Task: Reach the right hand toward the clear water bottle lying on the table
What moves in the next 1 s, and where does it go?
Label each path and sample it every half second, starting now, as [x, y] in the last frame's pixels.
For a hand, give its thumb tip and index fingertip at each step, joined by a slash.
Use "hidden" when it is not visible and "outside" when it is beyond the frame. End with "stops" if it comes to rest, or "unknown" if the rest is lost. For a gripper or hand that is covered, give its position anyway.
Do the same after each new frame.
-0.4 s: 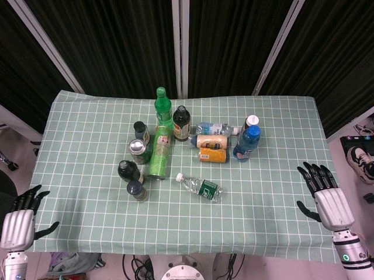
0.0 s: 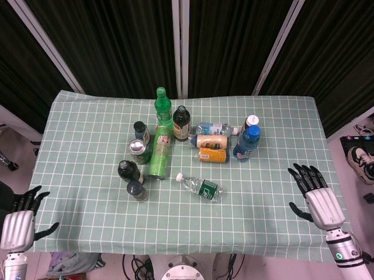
left robot hand: [58, 223]/[49, 193] [54, 227]/[44, 197] [49, 232]/[36, 202]
right robot hand: [290, 203]/[288, 169] [230, 202]/[221, 169] [192, 203]/[182, 171]

